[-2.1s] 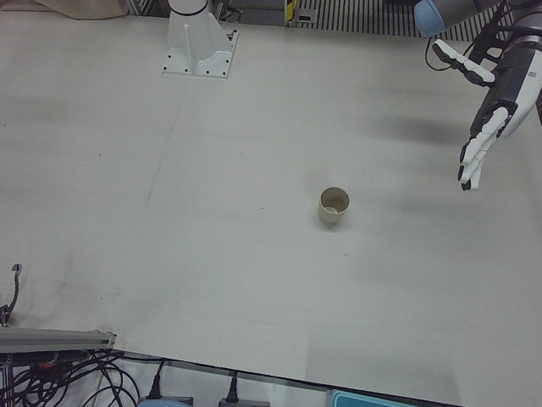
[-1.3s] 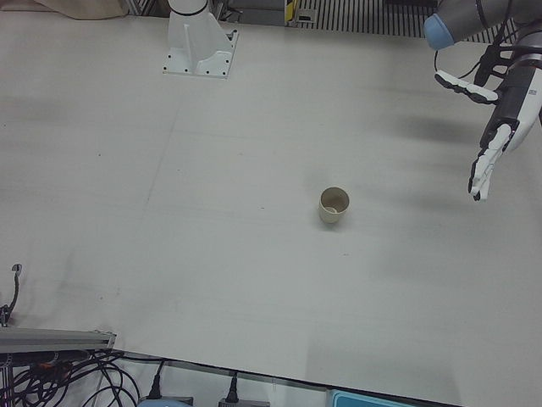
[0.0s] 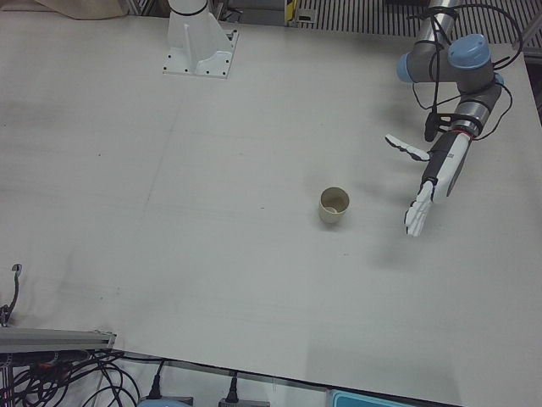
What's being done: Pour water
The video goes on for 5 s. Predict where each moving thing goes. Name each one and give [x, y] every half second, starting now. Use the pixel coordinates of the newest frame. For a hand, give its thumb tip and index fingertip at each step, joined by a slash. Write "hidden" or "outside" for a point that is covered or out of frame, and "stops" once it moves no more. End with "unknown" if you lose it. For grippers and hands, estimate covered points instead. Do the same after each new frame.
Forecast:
beige cup: [334, 205] [334, 205] [334, 205] [334, 205] [334, 205] [334, 205] [331, 204] [326, 202] [322, 201] [317, 198] [312, 195]
right robot hand: [387, 137]/[407, 226] [355, 159]/[369, 237] [346, 169]/[357, 240] [341, 176]/[349, 241] [334, 179]/[336, 237] [326, 182]/[322, 232] [319, 184]/[316, 225] [313, 186]/[313, 217] [307, 188]/[309, 210] [302, 186]/[304, 207] [297, 183]/[298, 204]

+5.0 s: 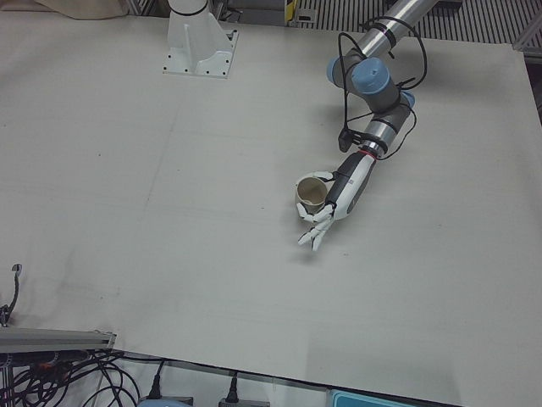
beige cup: [312, 195] [312, 195] [313, 195] [304, 195] [284, 194] [248, 189] [188, 179] [152, 172] [128, 163] [111, 156] [121, 154]
right robot hand: [297, 183]/[298, 204] [298, 183]/[299, 204] [299, 183]/[300, 204] [290, 183]/[291, 204] [270, 181]/[269, 203] [235, 177]/[232, 198] [178, 167]/[172, 188] [143, 159]/[135, 180] [120, 151]/[110, 171] [103, 143]/[92, 164] [113, 141]/[102, 162]

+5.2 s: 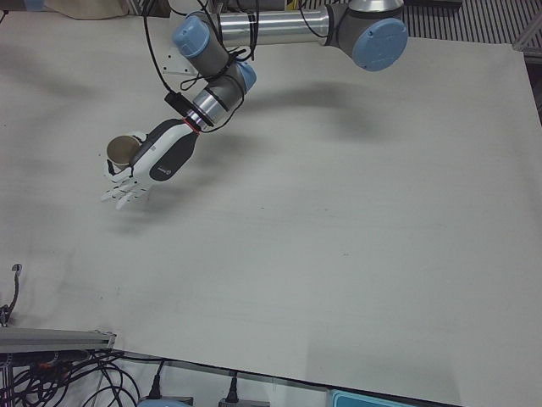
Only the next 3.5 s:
beige cup: [125, 153] [196, 169] [263, 184] [308, 196] [341, 208] [356, 215] [362, 220] [368, 224]
right robot hand: [118, 140]/[107, 161] [187, 155]/[179, 177] [252, 169]/[247, 192] [296, 178]/[292, 203] [329, 191]/[325, 215] [344, 199]/[341, 222] [351, 203]/[347, 227] [357, 206]/[352, 231]

